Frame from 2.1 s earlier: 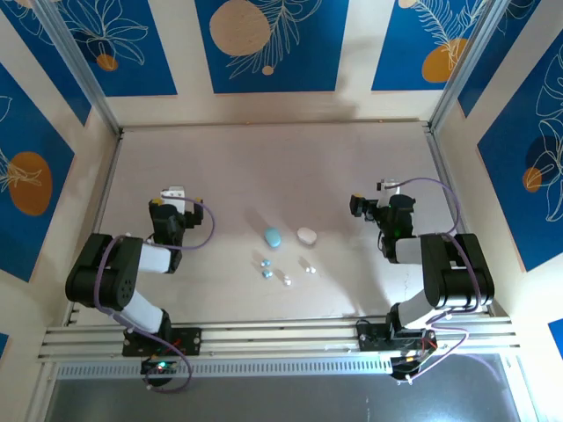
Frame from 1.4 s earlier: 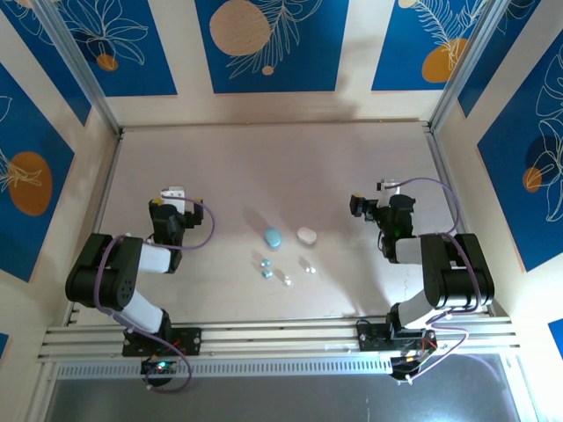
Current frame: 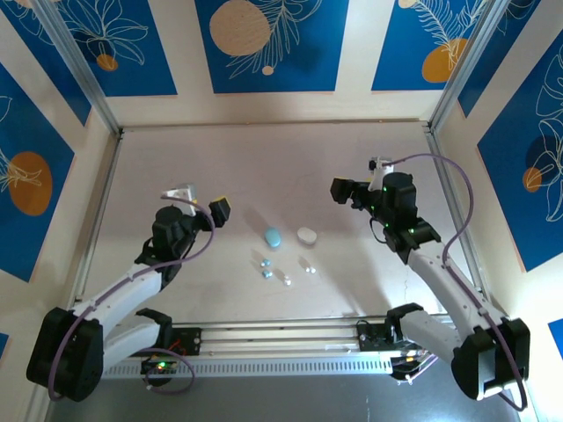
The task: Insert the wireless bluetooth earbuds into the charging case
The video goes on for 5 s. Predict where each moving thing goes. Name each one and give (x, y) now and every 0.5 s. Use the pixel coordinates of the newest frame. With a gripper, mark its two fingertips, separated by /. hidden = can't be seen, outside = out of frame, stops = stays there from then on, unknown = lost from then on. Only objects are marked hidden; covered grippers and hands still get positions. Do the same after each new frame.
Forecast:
blue charging case: (273, 237) (273, 237) (273, 237) (273, 237) (273, 237) (273, 237) (273, 237) (272, 233) (269, 225) (267, 221) (265, 219)
robot's left gripper: (196, 199)/(223, 197) (207, 213)/(231, 211) (200, 223)/(223, 216) (196, 223)/(220, 215) (197, 224)/(221, 216) (198, 224)/(221, 216) (198, 224)/(222, 216) (214, 224)/(233, 218) (238, 222)/(247, 217) (246, 219)/(252, 215) (248, 219)/(254, 215)
robot's right gripper: (338, 180)/(367, 181) (313, 199)/(338, 203) (273, 222)/(300, 218) (263, 236)/(283, 229) (265, 238)/(282, 231) (265, 239)/(279, 233) (268, 239)/(277, 235) (269, 233)/(278, 231) (265, 222)/(273, 224) (262, 216)/(269, 219) (262, 214)/(268, 217)

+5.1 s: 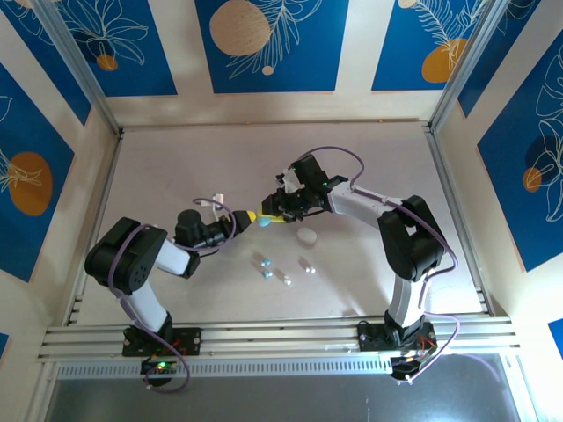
blue charging case: (265, 218) (266, 215) (267, 213) (271, 215) (269, 217) (269, 218) (267, 220) (266, 222) (264, 224) (262, 228) (259, 230)

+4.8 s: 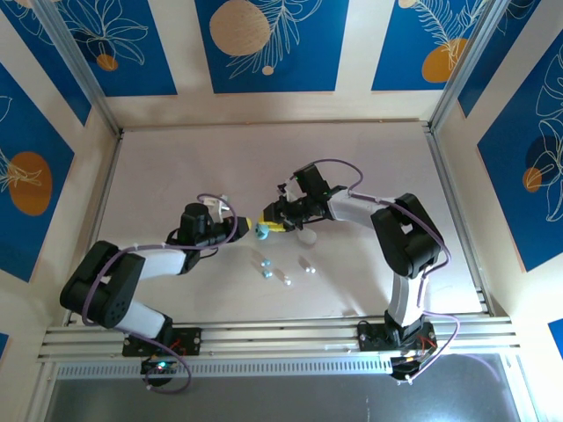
robot's left gripper: (248, 222)/(250, 222) (251, 226)/(252, 226) (251, 227)/(252, 226) (254, 226)/(255, 226) (256, 226)/(258, 226) (255, 225)/(259, 224) (228, 220)/(242, 215) (216, 224)/(236, 215) stops
robot's right gripper: (261, 223)/(267, 226) (256, 222)/(261, 226) (251, 220)/(257, 226) (248, 218)/(261, 229) (249, 218)/(267, 231) (253, 219)/(276, 228) (257, 236)/(281, 237) (259, 239)/(282, 234) (266, 237)/(288, 231) (271, 235)/(294, 228) (275, 230)/(297, 224)

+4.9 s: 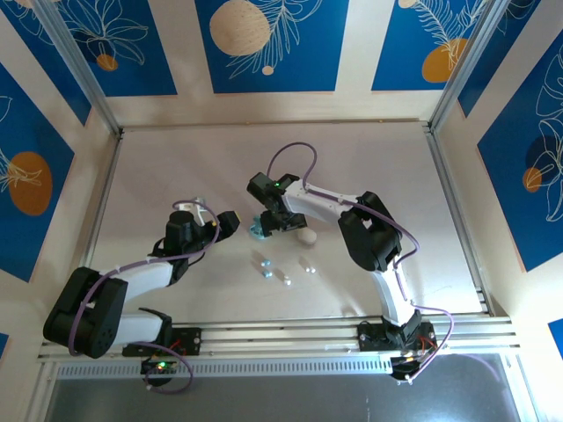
blue earbud: (267, 273) (267, 273) (267, 273) (267, 273) (267, 273) (267, 273) (267, 273) (267, 273) (267, 273) (267, 275) (278, 266)
robot's left gripper: (216, 223)/(236, 215) (218, 224)/(237, 216) (216, 215)/(237, 215) (211, 226)/(233, 219) (202, 224)/(218, 213) (189, 219)/(207, 208) (189, 221)/(207, 210) (188, 223)/(206, 211) (188, 223)/(206, 211) (189, 223)/(207, 211) (196, 220)/(213, 210)
robot's right gripper: (274, 231)/(297, 225) (274, 229)/(296, 223) (274, 251)/(296, 246) (262, 269)/(274, 265) (259, 273)/(267, 268) (261, 275)/(266, 271) (261, 273)/(266, 268) (261, 273)/(266, 268) (262, 274)/(268, 269) (263, 274)/(267, 270) (272, 266)/(276, 264)

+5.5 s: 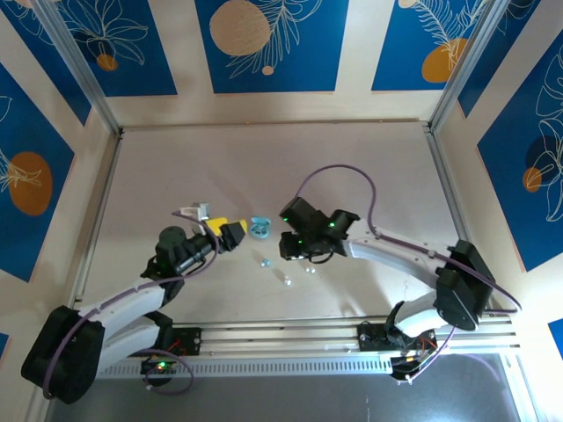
blue earbud: (289, 256) (288, 249) (287, 242) (276, 239) (264, 236) stops
robot's left gripper: (227, 219)/(244, 221) (251, 222)/(268, 236) (244, 215)/(263, 230) (233, 215)/(257, 227) (206, 217)/(229, 214) stops
robot's right gripper: (285, 250)/(290, 250) (293, 235)/(297, 236) (290, 236)/(294, 238) (272, 230)/(276, 232) (257, 231)/(261, 232) (257, 230)/(262, 230) (258, 227)/(263, 227) stops

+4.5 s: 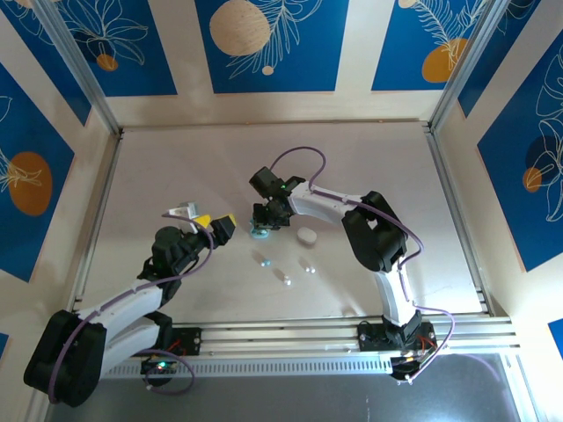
robot's left gripper: (209, 216)/(230, 215) (209, 216)/(230, 215) (209, 216)/(230, 215) (209, 216)/(230, 215) (210, 215)/(231, 214) (212, 215)/(232, 215) (215, 217)/(236, 218) (232, 218)/(251, 222) (247, 218)/(258, 222) (240, 254)/(247, 255) (251, 255)/(251, 255)
robot's right gripper: (260, 227)/(265, 227) (260, 227)/(267, 227) (261, 228)/(268, 228) (261, 229)/(268, 229) (262, 224)/(272, 224) (283, 224)/(307, 223) (310, 232)/(331, 231) (308, 228)/(327, 226) (308, 229)/(328, 230) (308, 231)/(326, 230) (306, 238)/(319, 236)

